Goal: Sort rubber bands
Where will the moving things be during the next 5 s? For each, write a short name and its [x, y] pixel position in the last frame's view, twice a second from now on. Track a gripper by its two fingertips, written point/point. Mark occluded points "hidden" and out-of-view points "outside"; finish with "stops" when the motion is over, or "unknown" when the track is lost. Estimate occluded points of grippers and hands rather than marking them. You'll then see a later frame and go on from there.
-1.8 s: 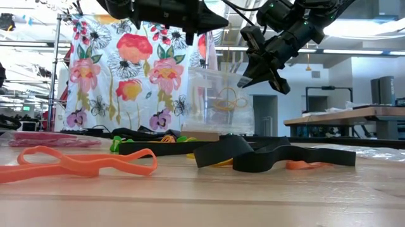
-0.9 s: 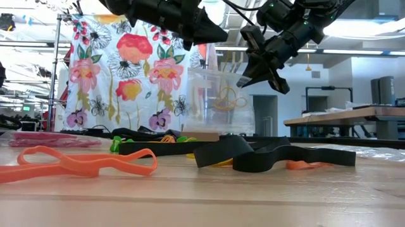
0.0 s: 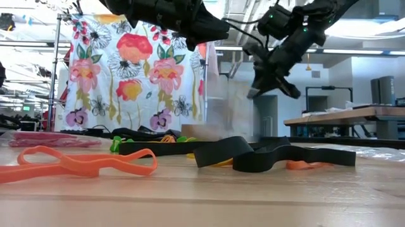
clear plastic zip bag: [231, 109] [215, 101] [216, 99] [234, 110] [232, 110] [230, 108] [228, 107] [229, 108] [230, 108] [226, 105] [219, 101]
thin yellow rubber band: [233, 115] [225, 108] [223, 107] [236, 120] [235, 119] [235, 119] [234, 118] [234, 119] [235, 119] [231, 117] [225, 113]
thin yellow rubber band: [235, 105] [232, 90] [225, 100] [236, 117] [236, 117] [235, 116] [235, 115] [235, 115] [236, 116] [232, 114] [224, 110]
thin yellow rubber band: [130, 141] [130, 141] [130, 141] [130, 141] [130, 141] [130, 141] [146, 136] [196, 79] [215, 63] [215, 58] [221, 61]
robot's left gripper: [228, 36]/[228, 30] [228, 36]/[229, 29] [223, 38]/[224, 32] [161, 103]/[160, 103] [133, 133]/[135, 133] [121, 147]/[123, 147] [149, 132]/[149, 132] [201, 69]/[201, 69] [212, 47]/[212, 47] [220, 42]/[220, 42] [223, 50]/[223, 50]
robot's right gripper: [245, 95]/[245, 95] [244, 91]/[244, 91] [238, 82]/[238, 82] [247, 91]/[247, 91] [245, 89]/[245, 89] [244, 89]/[244, 89] [244, 88]/[244, 88] [245, 89]/[245, 89] [244, 88]/[244, 88] [242, 87]/[242, 87] [233, 78]/[233, 78]

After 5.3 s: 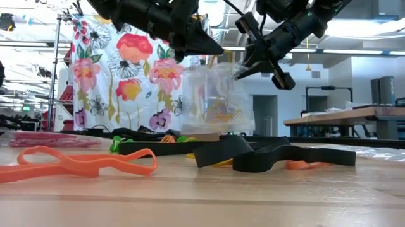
clear plastic zip bag: [217, 99] [216, 102] [213, 102] [207, 97] [210, 99] [209, 101] [225, 91] [231, 82] [226, 75] stops
thin yellow rubber band: [223, 112] [222, 117] [219, 119] [214, 114] [217, 115] [217, 116] [233, 105] [239, 96] [235, 90] stops
thin yellow rubber band: [222, 108] [222, 113] [219, 115] [214, 111] [217, 111] [217, 111] [233, 100] [239, 91] [235, 86] stops
thin yellow rubber band: [220, 62] [222, 60] [223, 60] [220, 67] [221, 85] [217, 102] [232, 91] [240, 82] [237, 76] stops
thin yellow rubber band: [166, 140] [166, 140] [166, 140] [166, 140] [166, 140] [166, 140] [166, 140] [166, 140] [166, 140] [165, 136] [171, 128]
orange rubber band: [169, 141] [169, 141] [169, 141] [169, 141] [169, 141] [169, 141] [169, 141] [169, 141] [169, 141] [173, 139] [183, 131]
robot's left gripper: [222, 52]/[222, 52] [225, 47]/[225, 47] [223, 49]/[223, 49] [221, 54]/[221, 54] [218, 53]/[222, 50] [202, 48]/[207, 46] [173, 86]/[170, 79] [171, 139]/[167, 136] [164, 145]/[161, 141] [160, 144]/[159, 142] [178, 119]/[178, 119]
robot's right gripper: [233, 78]/[233, 78] [237, 81]/[237, 81] [227, 76]/[227, 76] [224, 72]/[224, 72] [229, 80]/[229, 80] [226, 80]/[226, 80] [238, 69]/[238, 69] [249, 62]/[249, 62] [243, 55]/[243, 55] [243, 55]/[243, 55] [245, 57]/[245, 57]

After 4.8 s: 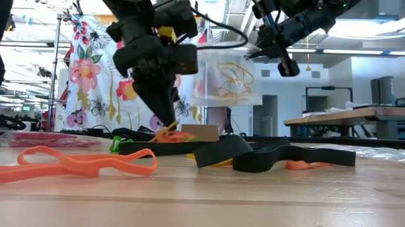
thin yellow rubber band: [234, 90] [237, 91] [237, 91] [237, 91] [237, 91] [241, 96] stops
thin yellow rubber band: [235, 86] [237, 87] [237, 87] [237, 87] [237, 87] [241, 92] stops
thin yellow rubber band: [164, 134] [182, 119] [185, 117] [191, 115] [226, 102] [216, 79] [171, 58] [153, 45] [158, 37] [167, 46] [165, 92]
orange rubber band: [175, 137] [194, 122] [194, 120] [203, 118] [244, 91] [221, 59] [184, 35] [172, 69] [178, 141] stops
green rubber band: [191, 141] [193, 140] [190, 141] [189, 141] [207, 138] [212, 131] [163, 113] [143, 96] [151, 81] [157, 95] [160, 122]
robot's left gripper: [171, 129]/[171, 129] [189, 101]/[189, 101] [194, 98]/[194, 98] [204, 94]/[204, 94] [240, 79]/[240, 79] [222, 40]/[222, 40] [166, 10]/[166, 10] [164, 8]/[165, 5] outside outside [178, 38]/[178, 38]

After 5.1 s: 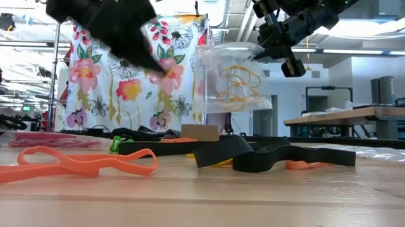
clear plastic zip bag: [231, 78] [234, 81] [228, 83] [220, 85] [211, 87] stops
thin yellow rubber band: [239, 95] [241, 99] [236, 102] [228, 104] [220, 107] [216, 107] stops
thin yellow rubber band: [239, 91] [242, 94] [236, 97] [228, 100] [221, 103] [216, 103] stops
thin yellow rubber band: [240, 79] [243, 83] [237, 87] [228, 91] [220, 95] [217, 96] stops
thin yellow rubber band: [165, 103] [176, 101] [188, 83] [199, 61] [211, 39] [216, 30] [219, 30] [219, 37] [217, 42] [218, 85] [218, 99]
green rubber band: [161, 128] [155, 139] stops
robot's left gripper: [169, 68]/[169, 68] [180, 65]/[180, 65] outside outside [223, 0]/[223, 0] outside outside [220, 5]/[220, 5] [217, 15]/[219, 11] [211, 32]/[213, 29] [210, 31]/[211, 27]
robot's right gripper: [248, 58]/[248, 58] [250, 60]/[250, 60] [250, 62]/[250, 62] [240, 81]/[240, 81] [226, 66]/[226, 66] stops

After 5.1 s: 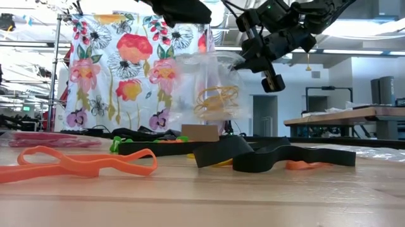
clear plastic zip bag: [208, 88] [226, 84] [243, 80] [240, 75] [238, 74] stops
thin yellow rubber band: [216, 108] [232, 102] [248, 95] [245, 94] stops
thin yellow rubber band: [216, 105] [233, 98] [249, 91] [246, 90] [242, 90] stops
thin yellow rubber band: [218, 98] [234, 92] [249, 85] [247, 84] [244, 84] stops
thin yellow rubber band: [218, 100] [234, 93] [249, 87] [247, 85] [244, 86] stops
thin yellow rubber band: hidden hidden hidden hidden [190, 76] [148, 88] [160, 109] [173, 129] [180, 141] stops
green rubber band: hidden hidden hidden hidden [174, 81] [128, 91] [136, 110] [144, 129] [149, 141] stops
robot's left gripper: [210, 24]/[211, 19] [238, 65]/[239, 63] [253, 137]/[255, 140] [250, 134]/[250, 134] [192, 56]/[192, 56] [147, 73]/[147, 73] [152, 104]/[151, 105] [165, 118]/[165, 118] [168, 118]/[167, 119] [174, 132]/[171, 137] [173, 134]/[170, 138]
robot's right gripper: [227, 68]/[227, 68] [251, 45]/[251, 45] [251, 51]/[251, 51] stops

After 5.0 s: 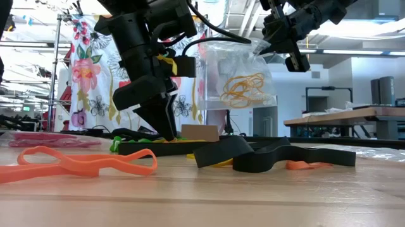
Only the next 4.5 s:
thin yellow rubber band: [180, 141] [180, 130] [179, 120] [176, 129] [170, 141] [170, 141] [170, 141] [170, 141] [174, 140] [179, 140]
green rubber band: [149, 141] [152, 139] [154, 138] [158, 140] stops
robot's left gripper: [173, 134]/[170, 138] [172, 136]/[170, 139] [176, 134]/[176, 134] [185, 71]/[185, 71] [183, 52]/[183, 52] [212, 107]/[212, 108] [189, 85]/[189, 85] [196, 100]/[194, 100] [193, 139]/[189, 141] [196, 141]/[192, 145]

